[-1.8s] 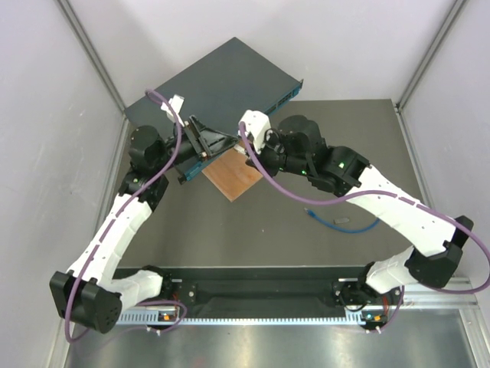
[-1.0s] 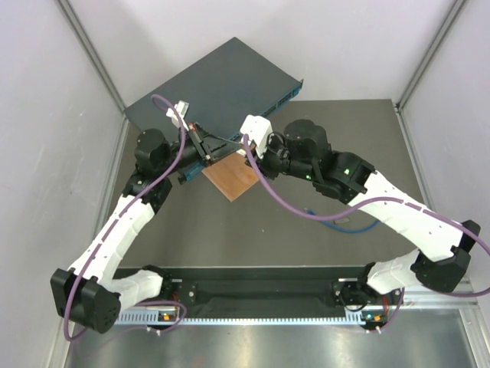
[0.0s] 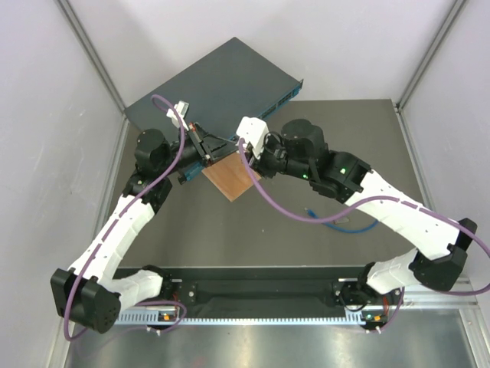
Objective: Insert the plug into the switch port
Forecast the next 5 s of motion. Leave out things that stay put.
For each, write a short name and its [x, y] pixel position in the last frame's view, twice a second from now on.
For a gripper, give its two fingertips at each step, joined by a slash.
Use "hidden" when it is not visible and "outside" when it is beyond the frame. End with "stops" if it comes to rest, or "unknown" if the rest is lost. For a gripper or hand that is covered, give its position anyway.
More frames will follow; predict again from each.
robot's left gripper: [240, 145]/[240, 145] [231, 141]/[236, 135] [187, 113]/[205, 110] [182, 121]/[202, 118] [184, 125]/[203, 121] [187, 127]/[206, 124] [189, 128]/[208, 125] stops
robot's right gripper: [243, 161]/[248, 150] [245, 157]/[246, 155] [240, 162]/[242, 161] [239, 153]/[240, 151] [239, 150]/[241, 148] [239, 150]/[240, 149] [245, 156]/[246, 155] [242, 152]/[243, 150] [240, 151]/[242, 149] [241, 151]/[242, 149] [242, 155]/[243, 153]

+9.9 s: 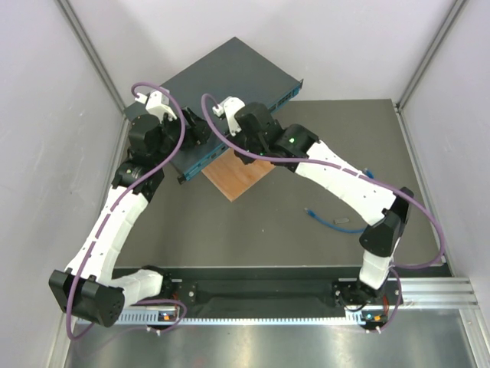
robot's right gripper: [237, 151]/[239, 150] [236, 152]/[238, 150] [235, 152]/[237, 150] [237, 150]/[238, 148] [235, 151]/[237, 149] [236, 149]/[237, 147] [232, 148]/[234, 146] [222, 152]/[236, 139] [243, 153]/[254, 141] [241, 152]/[246, 147] [238, 154]/[243, 149]

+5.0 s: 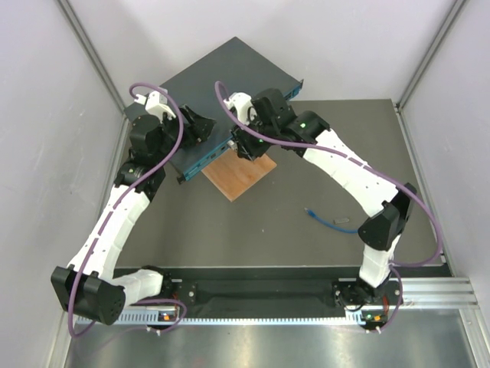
small silver transceiver plug: [231, 143] [231, 143] [231, 144] hidden hidden hidden hidden [232, 144] hidden [246, 146] [259, 144]
robot's left gripper: [199, 127]/[214, 121] [199, 127]/[214, 121] [199, 127]/[214, 121] [199, 127]/[215, 121] [200, 126]/[215, 121] [201, 126]/[216, 120] [201, 126]/[216, 120] [201, 125]/[216, 120] [201, 125]/[216, 119] [204, 126]/[218, 121] [215, 126]/[224, 123]
robot's right gripper: [238, 155]/[243, 149] [239, 155]/[243, 150] [241, 162]/[251, 148] [230, 150]/[240, 137] [234, 150]/[236, 148] [235, 151]/[237, 149] [235, 151]/[237, 149] [246, 160]/[248, 158] [245, 157]/[247, 154] [251, 162]/[253, 160] [270, 152]/[272, 149]

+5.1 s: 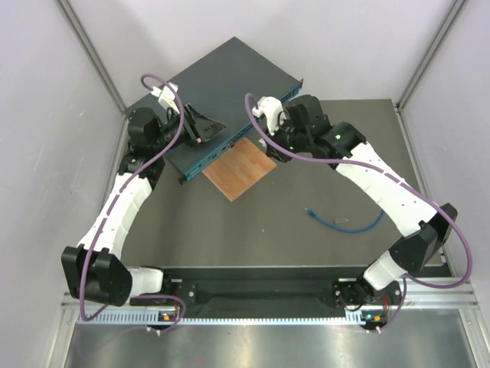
small silver transceiver plug: [263, 143] [246, 143] [243, 143] [245, 144] [246, 144] [244, 143] [244, 142] [245, 141] [239, 139] stops
robot's left gripper: [219, 127]/[226, 125] [237, 133]/[242, 133] [244, 134]/[244, 134] [244, 136]/[244, 136] [244, 136]/[245, 136] [245, 137]/[245, 137] [218, 113]/[227, 109] [203, 119]/[215, 116] stops
robot's right gripper: [268, 152]/[270, 150] [251, 151]/[253, 148] [245, 148]/[246, 145] [253, 162]/[261, 146] [247, 158]/[252, 146] [250, 150]/[251, 147] [253, 150]/[255, 148] [253, 152]/[254, 150] [247, 148]/[249, 146] [245, 150]/[247, 148] [245, 151]/[247, 149]

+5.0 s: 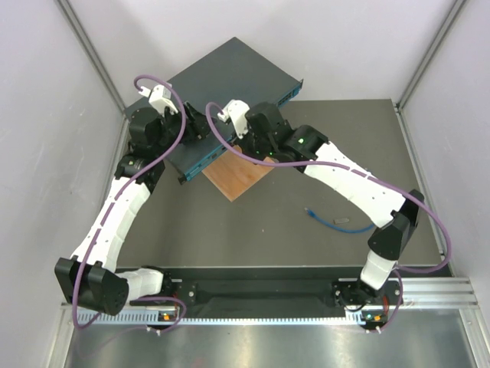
robot's right gripper: [245, 151]/[247, 149] [245, 151]/[247, 149] [245, 148]/[246, 147] [243, 148]/[245, 146] [239, 145]/[240, 144] [239, 151]/[249, 140] [248, 153]/[255, 146] [240, 142]/[244, 139] [238, 139]/[241, 136] [236, 139]/[240, 138] [250, 144]/[264, 138]

